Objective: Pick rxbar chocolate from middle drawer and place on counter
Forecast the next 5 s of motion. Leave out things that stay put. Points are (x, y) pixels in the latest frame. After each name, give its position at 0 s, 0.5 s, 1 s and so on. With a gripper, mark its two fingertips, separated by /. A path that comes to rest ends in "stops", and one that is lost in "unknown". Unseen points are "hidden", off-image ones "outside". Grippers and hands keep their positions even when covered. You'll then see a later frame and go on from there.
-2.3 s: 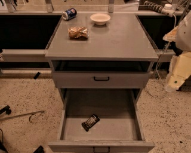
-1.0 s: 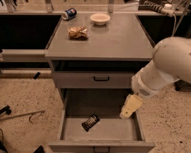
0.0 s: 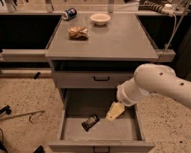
robot gripper with beige fingers: (108, 119)/(118, 91) (99, 120)/(111, 95) (91, 121)/(103, 99) (89, 124)/(101, 103) (87, 126)/(99, 106) (87, 129)/(98, 110) (86, 131)/(96, 112) (83, 130)/(93, 112) (79, 129)/(90, 112) (78, 130)/(88, 113) (79, 131)/(89, 114)

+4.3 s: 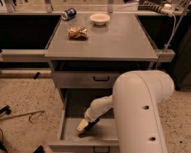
black rxbar chocolate bar: (90, 123) (90, 123) (90, 123) (90, 123) (90, 123) (91, 122) (91, 122) (92, 121) (93, 116) (96, 112) (103, 111)
robot gripper with beige fingers: (78, 130)/(88, 113) (78, 131)/(89, 114) (80, 131)/(90, 115) (81, 131)/(91, 116) (83, 130)/(90, 117) (84, 128)/(89, 121) (86, 125)/(89, 121) (88, 123)/(90, 120) (88, 119)/(90, 116) (91, 115)/(92, 112) (99, 112)/(100, 110)

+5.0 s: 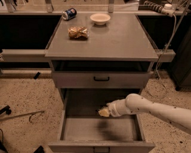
black rxbar chocolate bar: (103, 111) (105, 112) (111, 113) (116, 114) (115, 104) (112, 87) (113, 76) (114, 70) (113, 59) (114, 46) (118, 29)
robot gripper with beige fingers: (99, 112)/(100, 110) (104, 110)/(106, 107) (111, 110)/(112, 107) (116, 111)/(116, 109) (115, 102)/(116, 99) (113, 83)/(114, 81) (115, 72)/(115, 69) (117, 65)/(117, 62) (117, 53)/(117, 50) (118, 40)/(118, 37) (123, 23)/(123, 21)

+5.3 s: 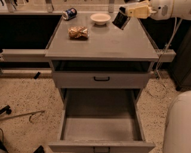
black rxbar chocolate bar: (121, 19) (117, 23) (113, 27) (111, 32) (113, 34) (128, 30) (143, 27) (143, 30) (138, 31) (130, 38) (124, 42)
robot gripper with beige fingers: (126, 12)/(126, 9) (121, 17)/(121, 14) (116, 22)/(116, 19) (113, 29)/(114, 27) (115, 34)/(115, 32) (131, 28)/(131, 25) (147, 22)/(147, 19) (146, 25)/(147, 23) (142, 27)/(143, 25) (132, 35)/(133, 32) (124, 42)/(125, 39)

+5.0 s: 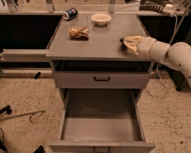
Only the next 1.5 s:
black rxbar chocolate bar: (124, 42) (124, 42) (123, 44) (122, 46)
robot gripper with beige fingers: (124, 42)/(125, 39) (123, 42)/(125, 39) (121, 45)/(126, 37) (119, 48)/(127, 35)

